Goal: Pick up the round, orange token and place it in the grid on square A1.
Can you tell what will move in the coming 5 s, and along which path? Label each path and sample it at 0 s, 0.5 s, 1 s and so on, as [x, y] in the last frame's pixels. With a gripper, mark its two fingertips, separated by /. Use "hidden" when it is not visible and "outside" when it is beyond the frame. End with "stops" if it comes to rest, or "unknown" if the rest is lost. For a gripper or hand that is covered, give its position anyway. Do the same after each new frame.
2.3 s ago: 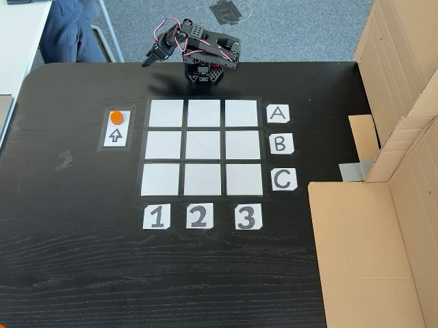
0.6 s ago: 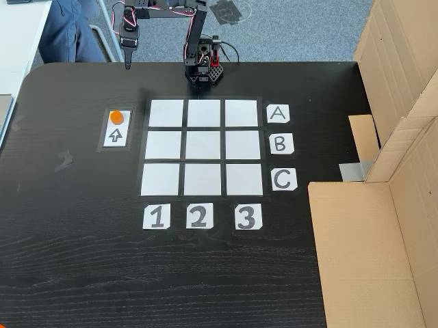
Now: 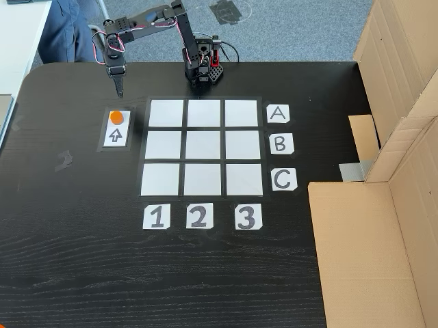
round orange token: [116, 118] [116, 118] [116, 118] [116, 118] [116, 118] [116, 118] [115, 117] [114, 116] [104, 100] [112, 73] [130, 80]
gripper: [116, 84]/[120, 97] [111, 98]/[116, 113] [114, 108]/[120, 123] [113, 111]/[119, 126] [115, 113]/[121, 128] [116, 114]/[122, 129] [116, 115]/[120, 124] [116, 114]/[119, 121] [105, 99]/[108, 106] [114, 72]/[116, 80] [142, 73]/[146, 79]

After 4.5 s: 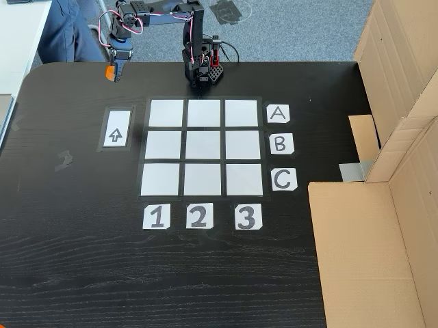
round orange token: [112, 73] [130, 80] [148, 87] [166, 94] [165, 101] [163, 104] [164, 105] [162, 107] [163, 108] stops
gripper: [114, 72]/[116, 80] [142, 73]/[146, 79] [165, 85]/[170, 91] [166, 94]/[172, 100] [164, 101]/[170, 106] [162, 104]/[168, 109] [163, 105]/[168, 110] [160, 107]/[166, 113] [160, 108]/[166, 114] [163, 109]/[169, 114] [162, 109]/[173, 119]

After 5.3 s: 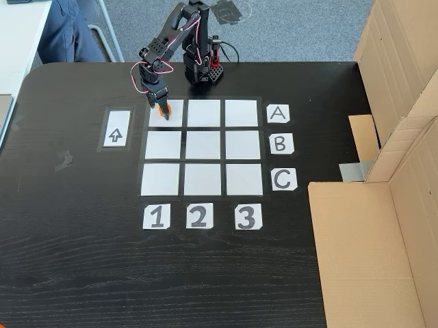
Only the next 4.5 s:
gripper: [154, 108]/[166, 120] [119, 86]/[127, 102] [114, 40]/[115, 56] [130, 32]/[125, 47] [136, 41]/[132, 51] [140, 52]/[138, 57] [147, 57]/[145, 60] stops

